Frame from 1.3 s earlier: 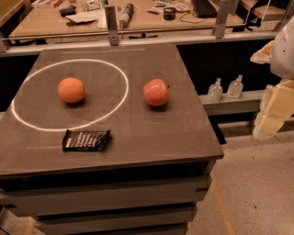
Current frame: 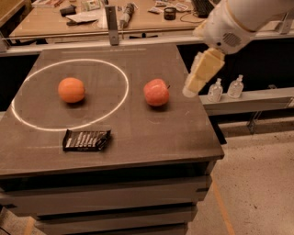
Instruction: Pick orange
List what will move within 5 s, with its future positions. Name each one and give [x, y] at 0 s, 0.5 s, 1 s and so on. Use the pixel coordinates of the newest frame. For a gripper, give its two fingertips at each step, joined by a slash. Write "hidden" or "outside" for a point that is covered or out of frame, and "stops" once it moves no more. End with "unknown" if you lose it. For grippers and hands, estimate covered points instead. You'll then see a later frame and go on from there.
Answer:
robot gripper: [188, 94]/[194, 33] [155, 83]/[166, 29] [134, 78]/[148, 29] [119, 76]/[136, 31] [100, 81]/[116, 38] [86, 88]/[102, 46] [84, 89]/[101, 49] [76, 90]/[93, 53] [69, 93]/[86, 58] [66, 94]/[82, 64] [64, 95]/[78, 69]

